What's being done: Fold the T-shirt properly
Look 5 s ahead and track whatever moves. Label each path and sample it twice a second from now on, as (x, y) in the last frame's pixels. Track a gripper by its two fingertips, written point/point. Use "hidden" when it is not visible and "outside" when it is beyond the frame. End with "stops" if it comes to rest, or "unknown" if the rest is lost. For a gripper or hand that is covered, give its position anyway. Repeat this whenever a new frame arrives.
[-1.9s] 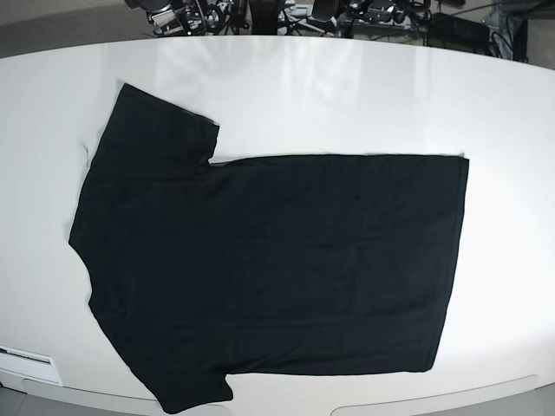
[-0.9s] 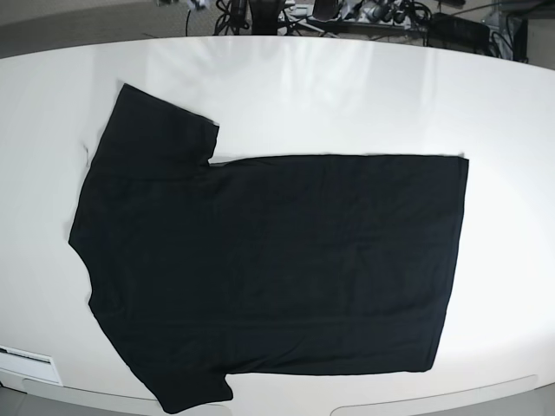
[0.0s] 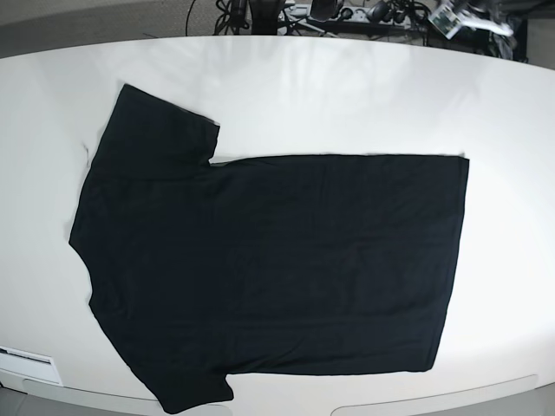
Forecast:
black printed T-shirt: (256, 253) (256, 253) (256, 253) (256, 253) (255, 253) (252, 241) (245, 214) (239, 193) (237, 189) (239, 207) (243, 217)
robot's left gripper: (430, 20)/(429, 19) (454, 104)/(453, 104) (450, 122)/(450, 121) (449, 153)/(445, 125) (439, 152)/(439, 149) (439, 152)/(438, 149) (430, 131)/(430, 128) (444, 84)/(444, 82) (439, 91)/(439, 89) (447, 172)/(447, 170) (443, 196)/(441, 194)
robot's right gripper: outside (147, 55)/(145, 56) (164, 75)/(163, 77) (173, 73)/(171, 74) (176, 86)/(140, 111) (160, 113)/(138, 129) (123, 94)/(121, 96) (100, 32)/(97, 34) (93, 49)/(90, 51) (105, 161)/(102, 163) (102, 188)/(99, 189)

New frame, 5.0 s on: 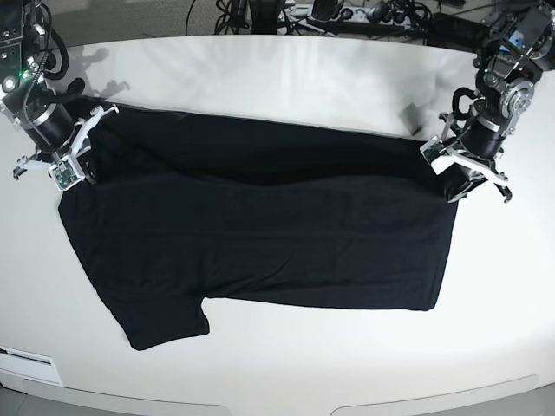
black printed T-shirt: (243, 217) (244, 217) (244, 218) (241, 186) (242, 166) (245, 150) (256, 148) stops
robot's left gripper: (443, 197)/(442, 195) (469, 215)/(461, 211) (413, 206)/(413, 205) (409, 148)/(409, 148) (408, 100)/(408, 100) (421, 103)/(420, 102) (425, 138)/(425, 137) (486, 231)/(486, 231) (464, 240)/(453, 248) (416, 231)/(415, 232) (415, 226)/(414, 227)
robot's right gripper: (101, 187)/(98, 188) (106, 198)/(92, 204) (121, 166)/(120, 167) (109, 114)/(107, 115) (87, 80)/(86, 80) (87, 77)/(86, 77) (77, 129)/(76, 129) (83, 124)/(81, 125) (84, 124)/(83, 124) (89, 164)/(66, 173) (84, 279)/(65, 275)

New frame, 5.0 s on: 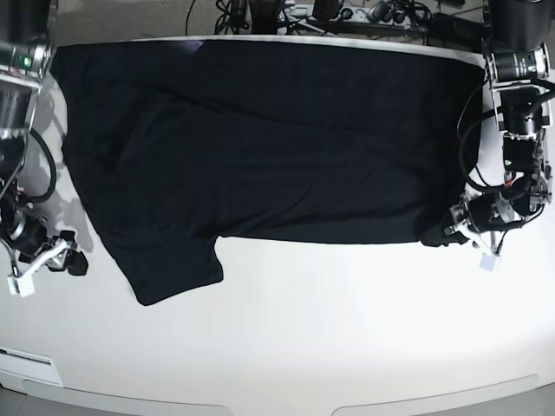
black printed T-shirt: (255, 148) (256, 148) (259, 143) (262, 133) (261, 118) (262, 109) (264, 103) (265, 101) (265, 101) (252, 107) (221, 123)
robot's left gripper: (415, 226)/(414, 227) (415, 226)/(414, 226) (406, 225)/(406, 225) (386, 192)/(385, 191) (411, 133)/(410, 132) (444, 138)/(443, 137) (435, 94)/(435, 93) (447, 114)/(436, 95) (445, 120)/(433, 100) (477, 157)/(462, 139) (476, 169)/(459, 160)
robot's right gripper: (84, 279)/(65, 275) (146, 283)/(132, 275) (155, 281)/(153, 280) (135, 197)/(133, 199) (122, 155)/(120, 158) (122, 152)/(120, 155) (125, 137)/(123, 139) (106, 171)/(85, 199) (140, 159)/(139, 160) (140, 142)/(139, 143) (74, 152)/(73, 152)

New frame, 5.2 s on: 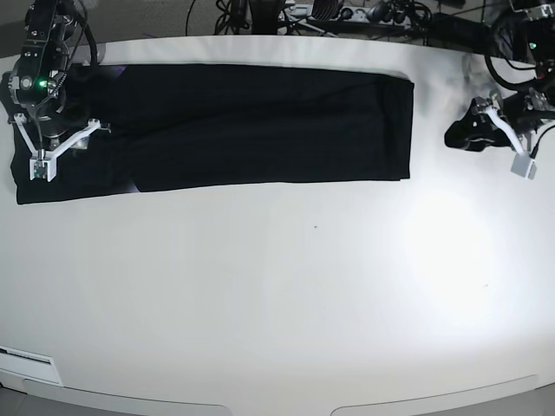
black printed T-shirt: (208, 129) (208, 129) (225, 130) (261, 133) (281, 139) (260, 146) (227, 148) (223, 148) (222, 148) (230, 149) (211, 153)
robot's left gripper: (461, 149)/(445, 144) (410, 133)/(395, 133) (356, 139)/(355, 139) (459, 146)/(458, 146) (444, 147)/(443, 147) (354, 161)/(353, 160) (291, 164)/(290, 163) (295, 181)/(282, 167) (312, 169)/(312, 169) (332, 169)/(331, 168) (333, 170)/(333, 169)
robot's right gripper: (84, 161)/(59, 157) (93, 161)/(63, 160) (100, 164)/(70, 166) (141, 158)/(139, 160) (149, 152)/(148, 152) (151, 148)/(150, 149) (158, 142)/(145, 147) (166, 139)/(142, 150) (169, 148)/(144, 162) (108, 163)/(79, 165) (142, 155)/(130, 155)

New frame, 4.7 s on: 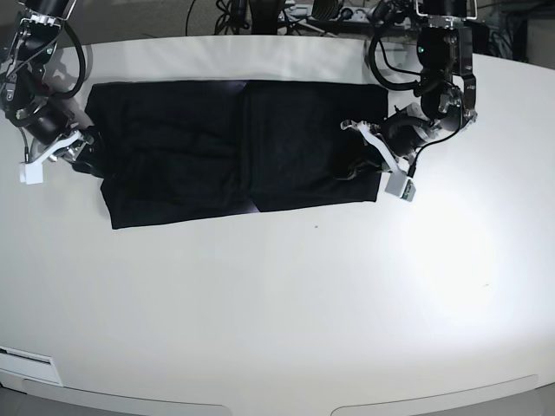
black printed T-shirt: (237, 148) (193, 156) (150, 164) (156, 162) (190, 157) (225, 153) (236, 148) (233, 148) (246, 182) (228, 199) (223, 209)
robot's left gripper: (334, 169)/(334, 169) (333, 169)/(333, 169) (332, 177)/(323, 169) (347, 170)/(338, 163) (346, 171)/(338, 164) (343, 172)/(335, 166) (290, 132)/(290, 132) (240, 107)/(240, 106) (304, 206)/(304, 205) (254, 215)/(254, 215) (287, 270)/(286, 269)
robot's right gripper: (119, 166)/(101, 163) (163, 156)/(151, 158) (89, 183)/(85, 184) (118, 188)/(114, 189) (204, 169)/(200, 172) (316, 139)/(289, 188) (250, 216)/(249, 218) (205, 232)/(204, 233) (165, 148)/(164, 149) (208, 118)/(206, 118) (187, 132)/(186, 133)

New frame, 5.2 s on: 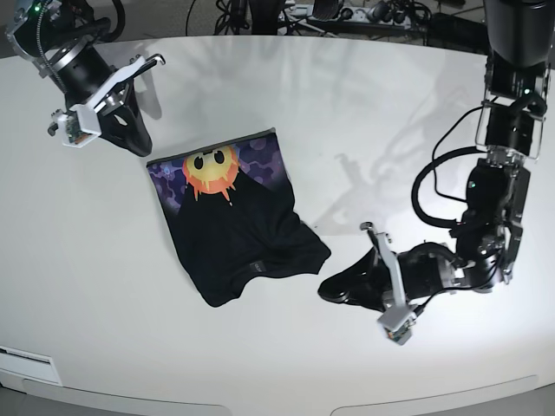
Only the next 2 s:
robot's left gripper: (320, 292)/(319, 291) (377, 125)/(377, 124) outside outside (336, 11)/(336, 10)
robot's right gripper: (153, 151)/(151, 152) (120, 72)/(119, 73) outside outside outside

